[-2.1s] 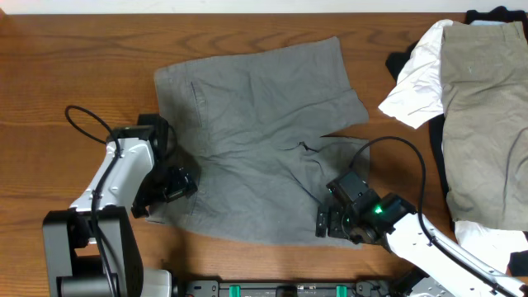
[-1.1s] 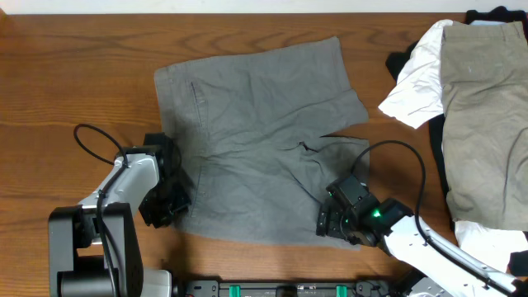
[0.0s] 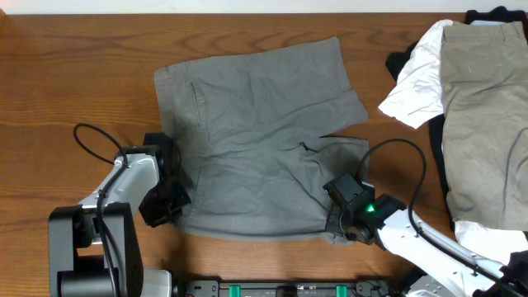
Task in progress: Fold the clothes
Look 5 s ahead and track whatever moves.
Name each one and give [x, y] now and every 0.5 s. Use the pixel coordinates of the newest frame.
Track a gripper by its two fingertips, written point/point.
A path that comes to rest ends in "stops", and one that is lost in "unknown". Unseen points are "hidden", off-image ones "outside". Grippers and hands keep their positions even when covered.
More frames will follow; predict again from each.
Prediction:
grey shorts: [261, 144] [263, 142] [265, 141] [267, 139] [269, 133] [271, 128] [271, 124] [269, 119] stops
robot's left gripper: [172, 221]/[173, 220] [167, 205]/[168, 205] [164, 200]/[165, 200] [159, 203]/[159, 202] [153, 154]/[154, 154] [164, 107]/[165, 107] [168, 94]/[168, 94] [128, 96]/[159, 74] [144, 117]/[179, 101] [143, 122]/[179, 108] [143, 125]/[179, 111]
robot's right gripper: [340, 229]/[340, 229] [351, 205]/[351, 205] [377, 189]/[377, 189] [390, 183]/[390, 183] [366, 108]/[366, 108] [363, 100]/[363, 100] [350, 92]/[350, 92] [348, 66]/[383, 70] [333, 88]/[368, 92] [317, 80]/[346, 95] [323, 75]/[323, 75]

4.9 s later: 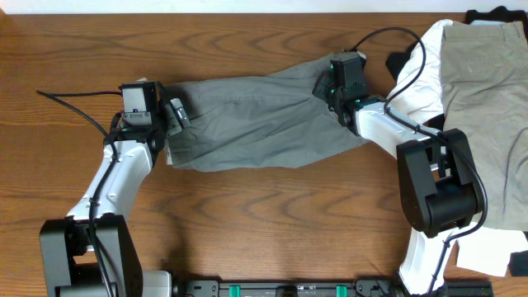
robot's left gripper: [143, 125]/[179, 111] [143, 126]/[179, 112] [142, 128]/[178, 114] [161, 135]/[196, 125] [188, 132]/[189, 132] [194, 140]/[194, 140] [195, 140]/[195, 140] [195, 140]/[195, 140] [192, 146]/[193, 146] [187, 147]/[204, 141] [169, 146]/[202, 135]
robot's right gripper: [324, 80]/[325, 81] [316, 49]/[333, 57] [309, 57]/[341, 67] [345, 77]/[381, 82] [338, 97]/[364, 96] [339, 99]/[365, 99] [344, 115]/[368, 116] [342, 112]/[362, 113] [343, 78]/[363, 78] [335, 92]/[335, 92] [333, 100]/[333, 100]

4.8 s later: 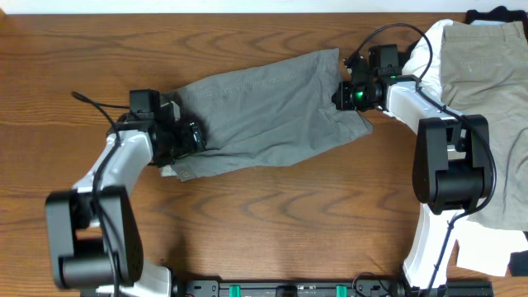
grey shorts: [261, 118] [261, 118] [261, 118] [261, 118] [262, 118] [259, 120] [259, 121] [277, 121] [283, 122] stops
robot's left gripper: [178, 152]/[206, 142] [144, 150]/[176, 132] [146, 163]/[173, 142] [159, 156]/[183, 136] [183, 147]/[184, 147] [172, 130]/[173, 130] [198, 114]/[199, 113] [252, 111]/[253, 111] [285, 112]/[286, 112] [260, 105]/[293, 105] [179, 104]/[213, 92]
robot's right gripper: [333, 99]/[333, 99] [333, 100]/[333, 100] [333, 100]/[333, 100] [333, 100]/[333, 100] [333, 101]/[333, 101] [327, 107]/[327, 107] [312, 115]/[312, 115] [312, 115]/[312, 115] [312, 115]/[312, 115] [313, 114]/[313, 114] [324, 108]/[330, 109]

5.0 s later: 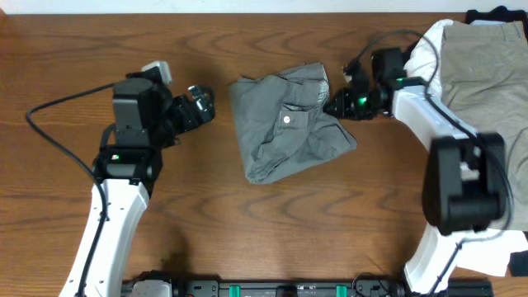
grey shorts: [286, 124] [286, 124] [286, 124] [292, 130] [299, 139] [299, 139] [299, 139] [301, 139] stops
robot's left gripper: [179, 104]/[213, 92] [171, 119]/[207, 108] [169, 121]/[206, 110] stops
robot's right gripper: [324, 108]/[330, 109] [302, 105]/[322, 106] [294, 115]/[313, 116] [311, 132]/[311, 132] [330, 157]/[335, 157] [316, 125]/[341, 126] [306, 138]/[319, 137] [328, 154]/[328, 154] [328, 173]/[345, 173] [335, 114]/[360, 118] [337, 113]/[349, 114]

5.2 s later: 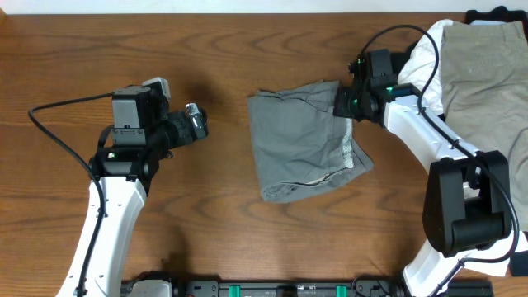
grey shorts: [304, 141] [311, 131] [311, 130] [311, 130] [311, 130] [311, 130] [311, 130] [311, 130] [312, 129] [315, 123] [266, 103]
robot's left gripper: [169, 123]/[206, 113] [169, 123]/[206, 113] [169, 122]/[206, 113] [191, 134]/[225, 130] [246, 147]/[271, 143] [250, 150]/[272, 142] [257, 149]/[277, 141] [261, 152]/[281, 145] [274, 155]/[288, 150] [283, 145]/[284, 145] [221, 99]/[222, 99]
robot's right gripper: [339, 105]/[339, 105] [335, 73]/[335, 73] [325, 83]/[359, 84] [376, 74]/[414, 82] [376, 83]/[414, 93] [390, 84]/[427, 96] stops

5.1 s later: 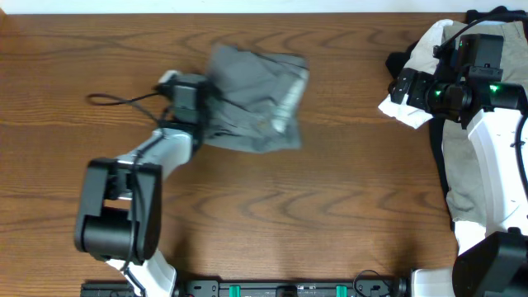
grey shorts: [254, 99] [171, 97] [171, 97] [171, 97] [171, 97] [152, 91] [132, 86] [125, 85] [119, 83] stops
robot's left gripper: [199, 95]/[200, 94] [119, 143]/[129, 121] [85, 106]/[117, 79] [190, 101]/[227, 109] [216, 126]/[244, 137] [211, 91]/[235, 98] [159, 57]/[184, 58] [144, 41]/[174, 43] [121, 61]/[152, 65] [155, 79]/[182, 85] [159, 76]/[185, 78]

